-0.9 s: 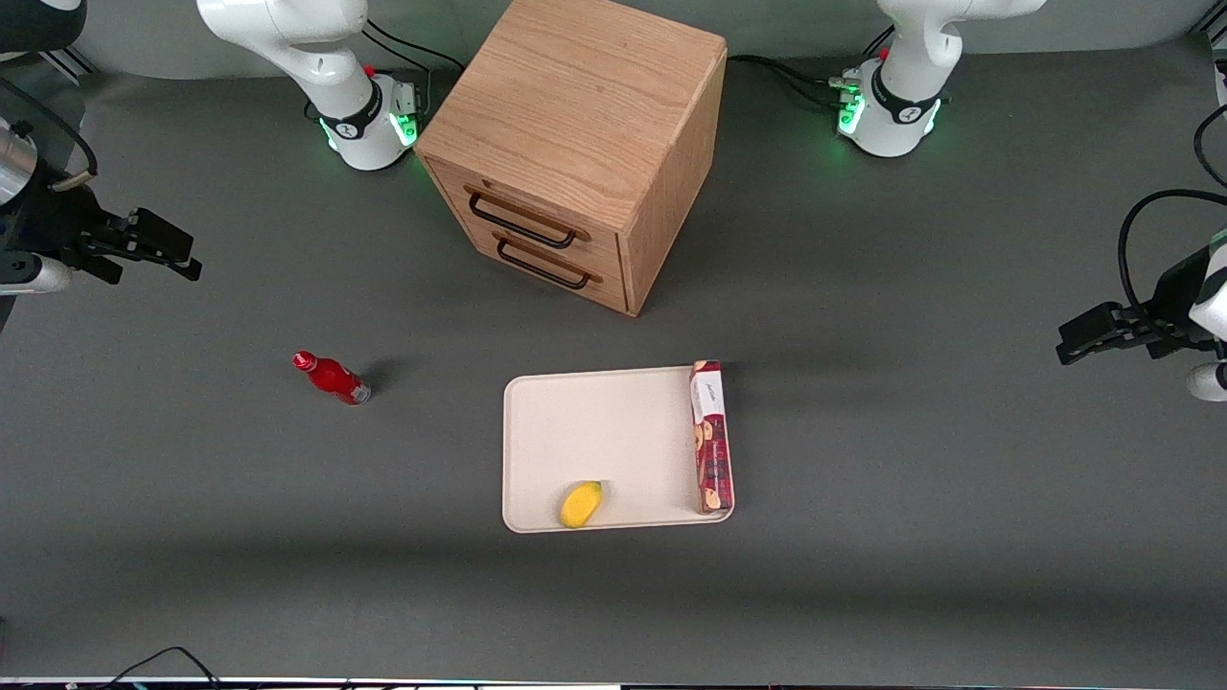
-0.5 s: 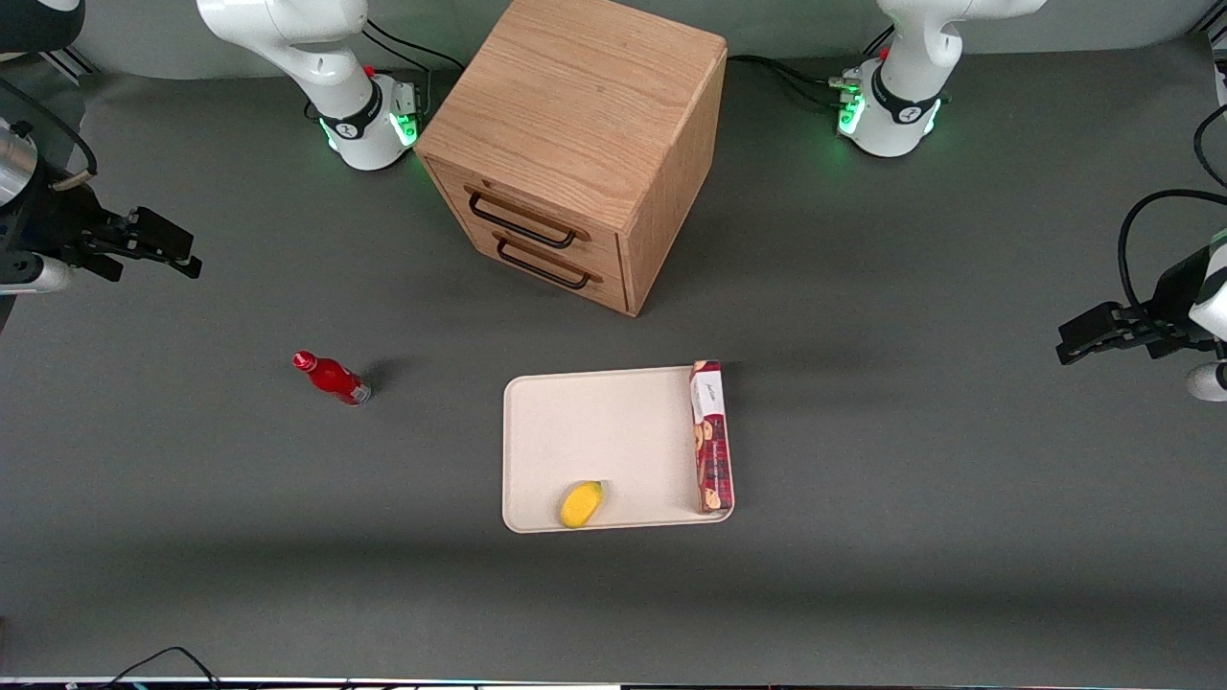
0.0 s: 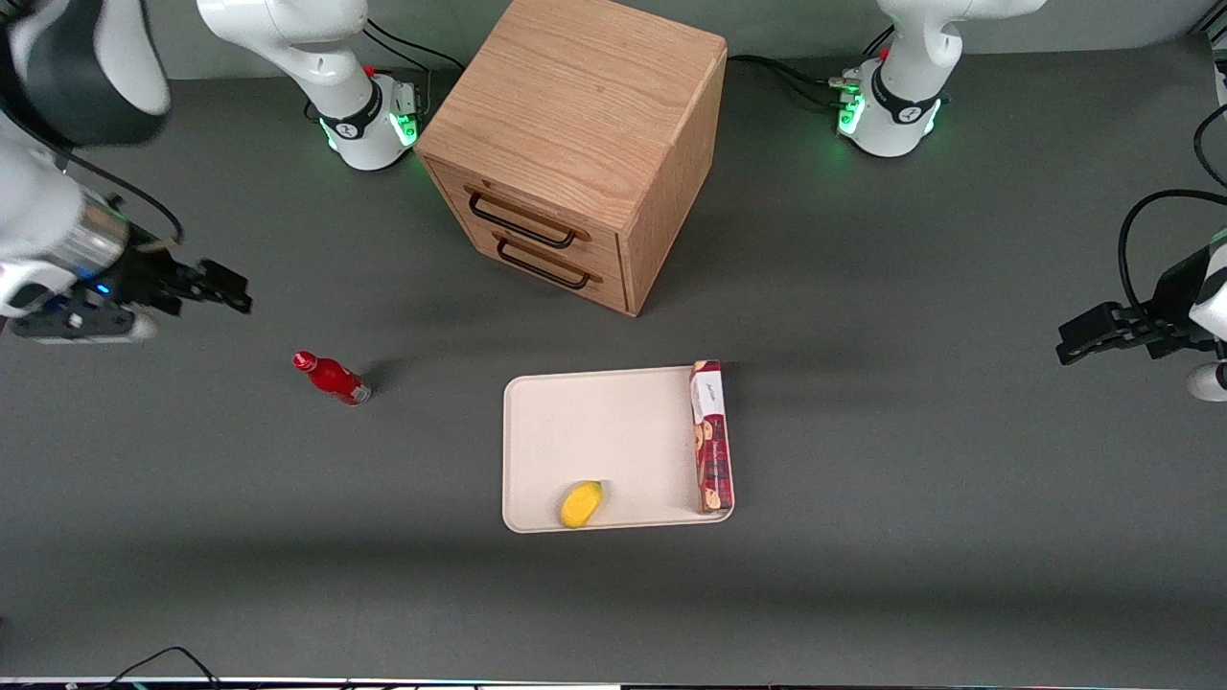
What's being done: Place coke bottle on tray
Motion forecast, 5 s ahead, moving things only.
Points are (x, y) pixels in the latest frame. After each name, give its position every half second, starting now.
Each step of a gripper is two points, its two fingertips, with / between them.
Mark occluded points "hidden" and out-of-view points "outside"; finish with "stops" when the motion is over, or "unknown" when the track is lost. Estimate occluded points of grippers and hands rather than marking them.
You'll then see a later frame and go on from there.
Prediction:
red coke bottle: (332, 378) (332, 378) (332, 378) (332, 378) (300, 359) (305, 334) (394, 318) (453, 334) (489, 374) (524, 412) (527, 410)
gripper: (182, 309)/(247, 307) (256, 363)/(311, 362) (278, 366)/(323, 366) (298, 367)/(318, 367) (284, 360)/(303, 359) (194, 289)/(218, 288) (317, 279)/(342, 279) (450, 328)/(472, 333) (486, 383)/(504, 389) (502, 396)/(519, 404) (491, 390)/(530, 406)

